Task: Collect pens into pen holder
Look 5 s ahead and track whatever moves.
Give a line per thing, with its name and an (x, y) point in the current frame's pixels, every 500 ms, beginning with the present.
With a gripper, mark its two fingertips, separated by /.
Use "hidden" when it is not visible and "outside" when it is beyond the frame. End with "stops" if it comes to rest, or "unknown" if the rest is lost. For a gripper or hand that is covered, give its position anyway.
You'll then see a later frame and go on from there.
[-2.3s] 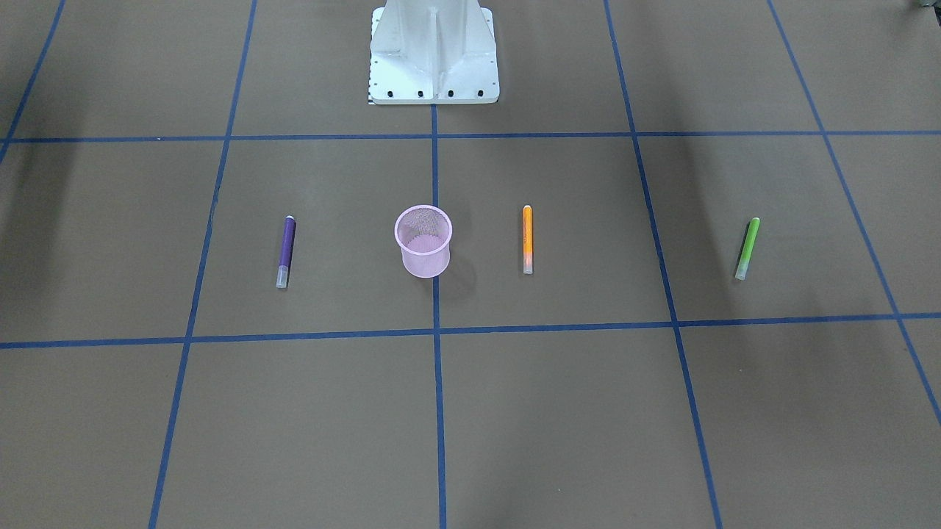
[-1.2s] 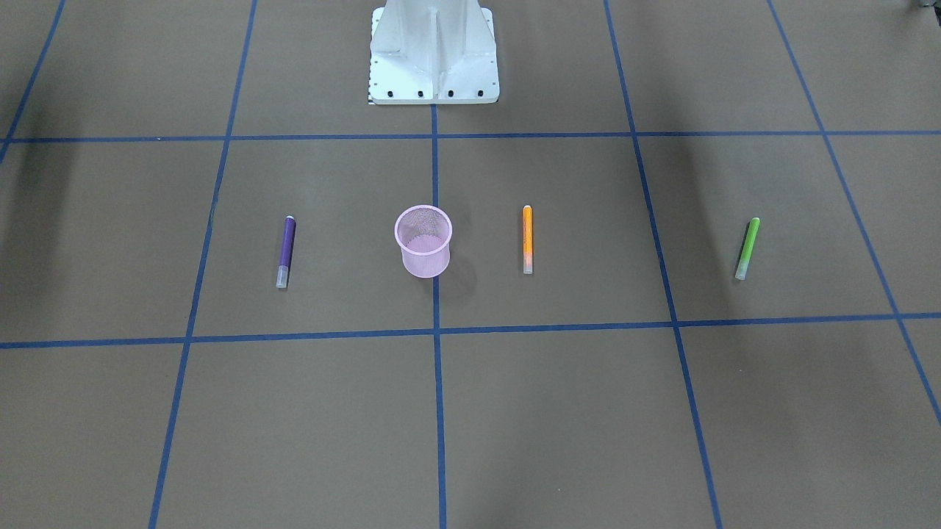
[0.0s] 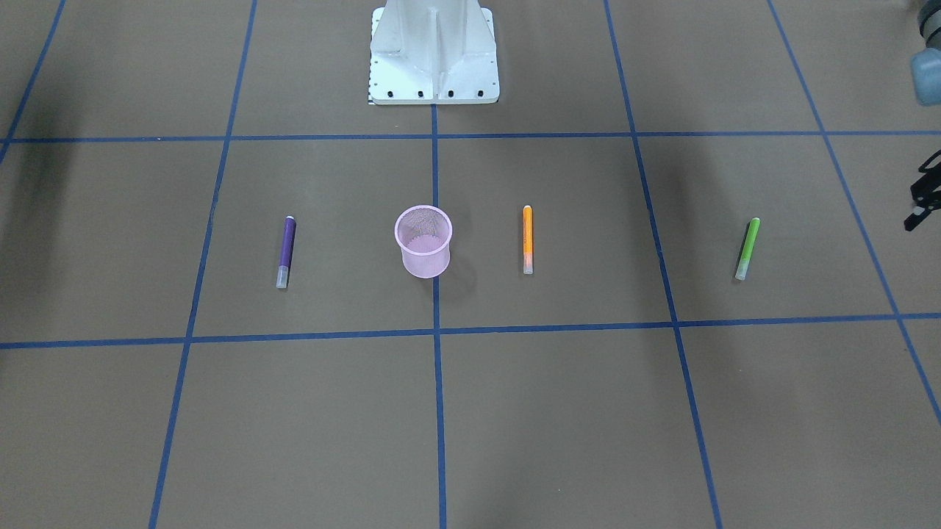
green pen: (747, 248) (747, 248) (747, 248) (747, 248) (747, 248) (747, 248) (747, 248) (747, 248) (735, 246) (721, 243) (656, 233)
robot's left gripper: outside/(907, 230) (854, 270)/(799, 249) (795, 273)/(746, 250) (774, 286)/(734, 266) (756, 282)/(739, 274) (755, 281)/(736, 271) (753, 280)/(735, 270) (749, 278)/(732, 269) (744, 275)/(736, 271) (736, 266)/(729, 261) (672, 276)/(663, 271)

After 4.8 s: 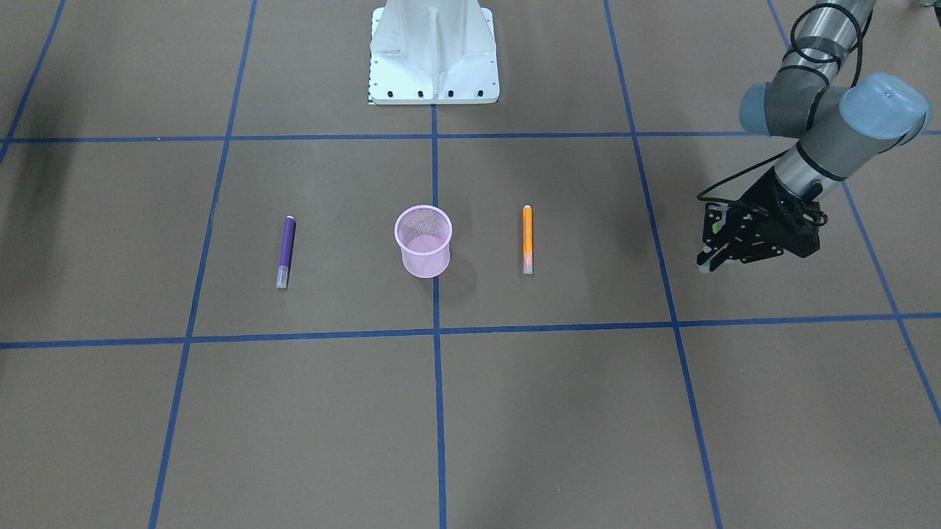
green pen: (712, 241) (563, 219) (424, 199) (398, 209) (395, 216) (404, 223) (411, 229) (416, 235) stops
robot's left gripper: (706, 269)/(698, 264) (581, 271)/(572, 266) (417, 218)/(409, 210) (376, 223)/(368, 213) (385, 247)/(378, 237) (395, 256)/(389, 247) (392, 246)/(385, 236) (436, 284)/(406, 244) (634, 329)/(592, 280) (736, 316)/(694, 266) (739, 313)/(698, 263)

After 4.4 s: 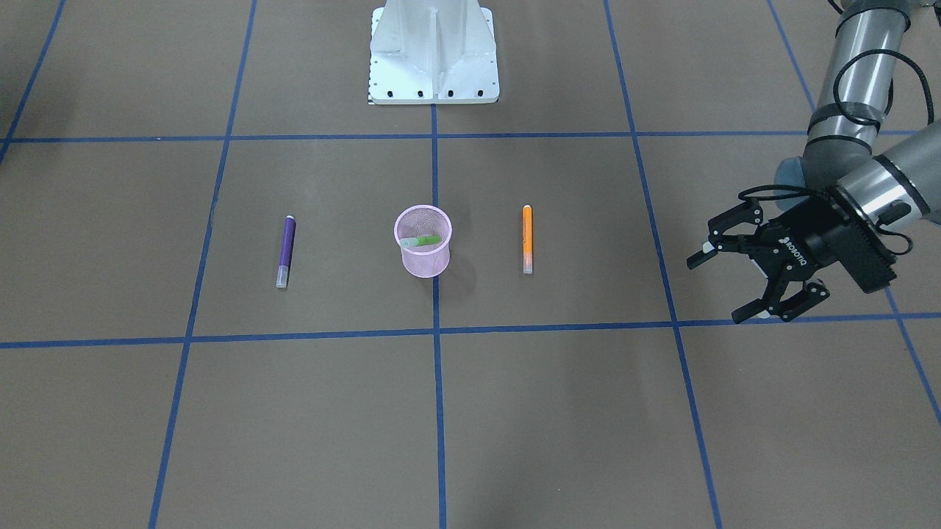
yellow pen: hidden hidden hidden hidden hidden hidden hidden hidden hidden (204, 256) (337, 234)
robot's left gripper: (730, 318)/(688, 268) (739, 313)/(698, 263) (738, 313)/(697, 263) (737, 313)/(695, 262) (736, 312)/(695, 261) (736, 312)/(694, 261) (739, 310)/(699, 260) (814, 315)/(768, 263) (928, 308)/(876, 255) (939, 301)/(887, 251) (935, 299)/(886, 251)
robot's right gripper: outside outside outside outside outside outside outside outside outside (243, 252)/(231, 259) (408, 215)/(398, 222)

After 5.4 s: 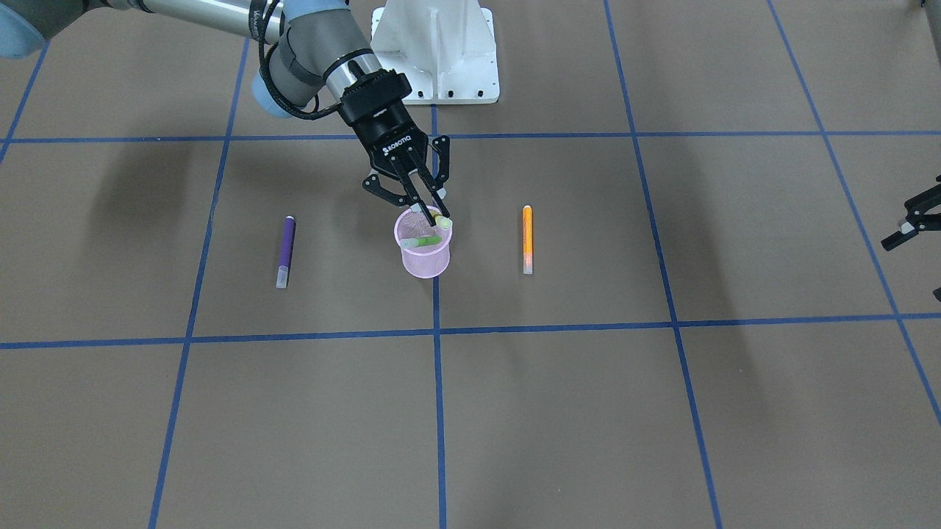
yellow pen: (434, 217) (428, 232) (425, 241) stops
robot's left gripper: (935, 296)/(886, 249) (935, 296)/(886, 249) (935, 297)/(885, 250) (937, 305)/(885, 262) (835, 311)/(784, 278) (689, 283)/(633, 265) (578, 269)/(524, 261) (558, 265)/(512, 260) (539, 256)/(508, 253) (539, 257)/(513, 255) (537, 259)/(515, 258)
robot's right gripper: (446, 221)/(436, 227) (446, 223)/(436, 229) (460, 203)/(421, 228) (456, 199)/(401, 234) (376, 272)/(315, 290) (267, 295)/(205, 304) (210, 295)/(147, 306) stops

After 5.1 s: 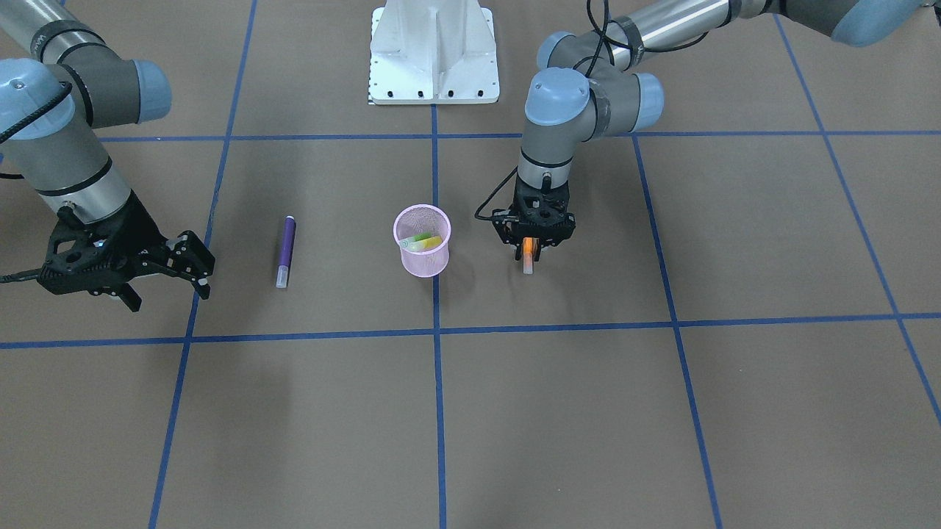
orange pen: (528, 240) (516, 233) (503, 226) (458, 209) (445, 212) (433, 216) (422, 220) (418, 225) stops
robot's left gripper: (536, 259)/(516, 258) (527, 257)/(518, 256) (502, 242)/(493, 240) (450, 228)/(440, 222) (416, 224)/(407, 215) (417, 232)/(409, 224) (412, 230)/(405, 222) (417, 233)/(391, 204) (475, 242)/(432, 199) (567, 250)/(517, 214) (588, 248)/(537, 214)
robot's right gripper: (206, 296)/(142, 307) (206, 296)/(142, 307) (206, 296)/(142, 307) (208, 296)/(144, 309) (210, 296)/(146, 309) (211, 296)/(147, 309) (210, 296)/(147, 309) (211, 296)/(148, 309) (240, 291)/(180, 297) (288, 273)/(234, 272) (297, 272)/(250, 269)

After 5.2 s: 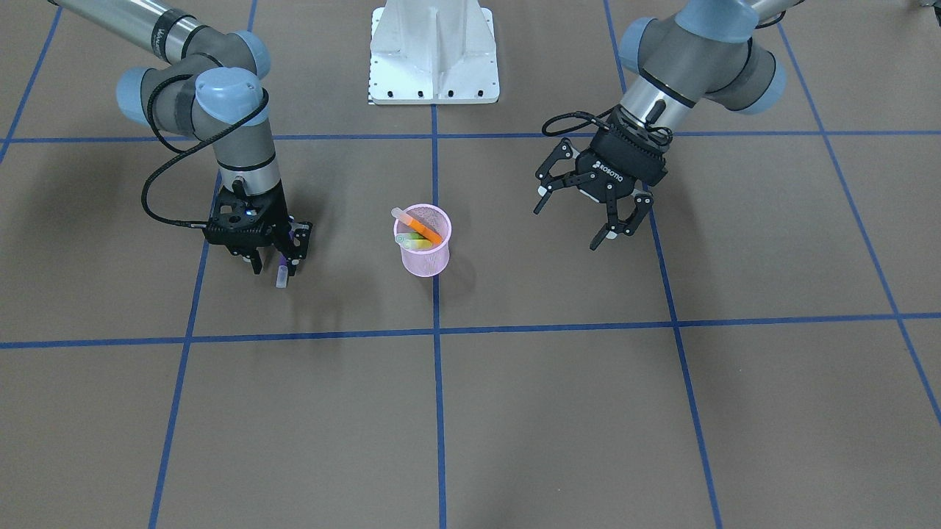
purple pen: (285, 251) (285, 251) (288, 252) (290, 254) (303, 254) (319, 254) (336, 254) (370, 246) (404, 238) (411, 241) (417, 245)
robot's right gripper: (294, 273)/(259, 272) (292, 274)/(270, 273) (294, 273)/(271, 272) (290, 273)/(281, 273) (289, 286)/(279, 285) (277, 287)/(266, 287) (324, 270)/(313, 270) (381, 262)/(370, 262) (399, 250)/(389, 250) (408, 244)/(385, 244) (421, 236)/(362, 236)

